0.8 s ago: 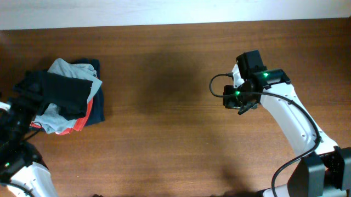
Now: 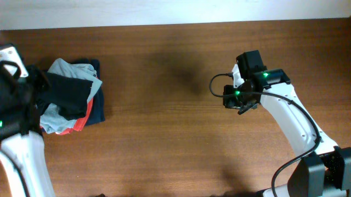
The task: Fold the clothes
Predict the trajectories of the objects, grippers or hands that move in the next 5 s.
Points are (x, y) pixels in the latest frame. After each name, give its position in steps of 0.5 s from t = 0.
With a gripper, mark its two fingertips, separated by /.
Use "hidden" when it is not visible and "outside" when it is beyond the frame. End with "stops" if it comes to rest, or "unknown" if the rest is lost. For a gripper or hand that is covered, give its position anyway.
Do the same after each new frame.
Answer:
black folded garment: (60, 94) (55, 100) (51, 102) stops
light grey garment: (67, 96) (62, 98) stops
robot's left gripper: (27, 72)/(35, 70) (44, 100)/(44, 100) (40, 107)/(42, 105) (23, 92)/(31, 88) (58, 106)/(60, 105) (53, 100)/(58, 97) (54, 89)/(75, 89) (59, 101)/(96, 105) (63, 101)/(100, 105) stops
robot's right gripper: (224, 103)/(231, 104) (225, 104)/(231, 105) (225, 104)/(231, 105) (224, 103)/(231, 103) (224, 103)/(231, 103) (224, 103)/(231, 103) (229, 88)/(237, 88) (233, 89)/(263, 83) (229, 95)/(258, 90) (243, 91)/(276, 86) (260, 117)/(296, 113)

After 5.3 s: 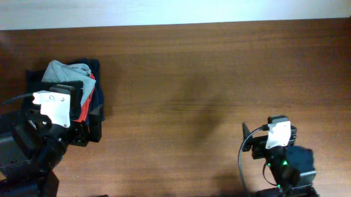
robot's left gripper: (63, 101)/(100, 106) (63, 101)/(100, 106) (63, 101)/(100, 106) (63, 101)/(100, 106) (58, 97)/(96, 101) (90, 114)/(121, 120) (92, 127)/(122, 130) (89, 127)/(119, 128) stops

